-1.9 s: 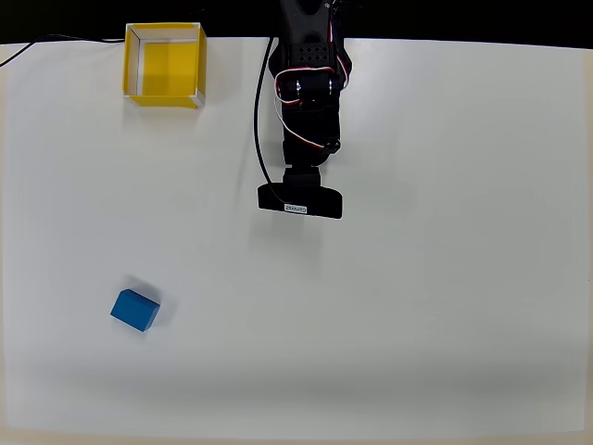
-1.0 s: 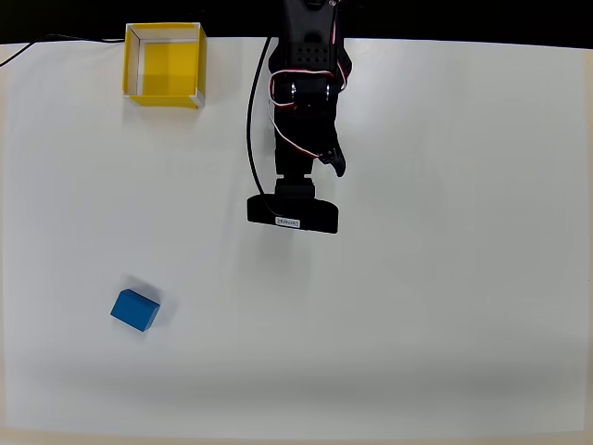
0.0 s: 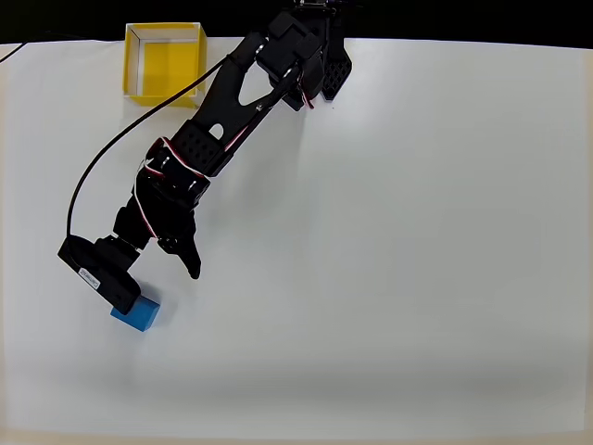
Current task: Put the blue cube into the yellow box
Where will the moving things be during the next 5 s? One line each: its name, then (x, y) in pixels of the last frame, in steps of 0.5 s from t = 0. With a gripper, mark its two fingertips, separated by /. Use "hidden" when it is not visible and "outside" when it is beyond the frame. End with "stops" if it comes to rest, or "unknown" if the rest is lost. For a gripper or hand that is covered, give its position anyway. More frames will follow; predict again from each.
blue cube: (135, 310) (135, 310) (135, 310) (133, 310) (132, 310) (129, 311) (128, 311) (126, 312) (124, 314) (121, 315) (115, 293)
gripper: (141, 249)/(190, 279) (123, 267)/(171, 308) (116, 279)/(163, 321) (107, 291)/(153, 333) (104, 296)/(150, 339) (103, 303)/(143, 341) (103, 304)/(143, 340) (103, 304)/(134, 332) (104, 304)/(131, 328) (108, 304)/(135, 327) (108, 299)/(137, 323)

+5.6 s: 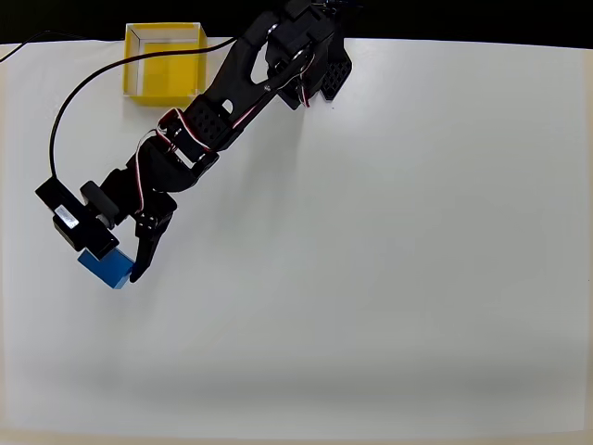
blue cube: (107, 266) (117, 190) (128, 114) (140, 51) (151, 57) (161, 73) stops
gripper: (93, 253)/(123, 285) (83, 119)/(96, 160) (114, 46)/(112, 87) (145, 36)/(138, 74) (158, 39)/(148, 74) (159, 39)/(149, 79) (154, 31)/(154, 32) (188, 138)/(188, 138) (281, 182)/(281, 182) (300, 168)/(300, 168) (302, 165)/(302, 165)

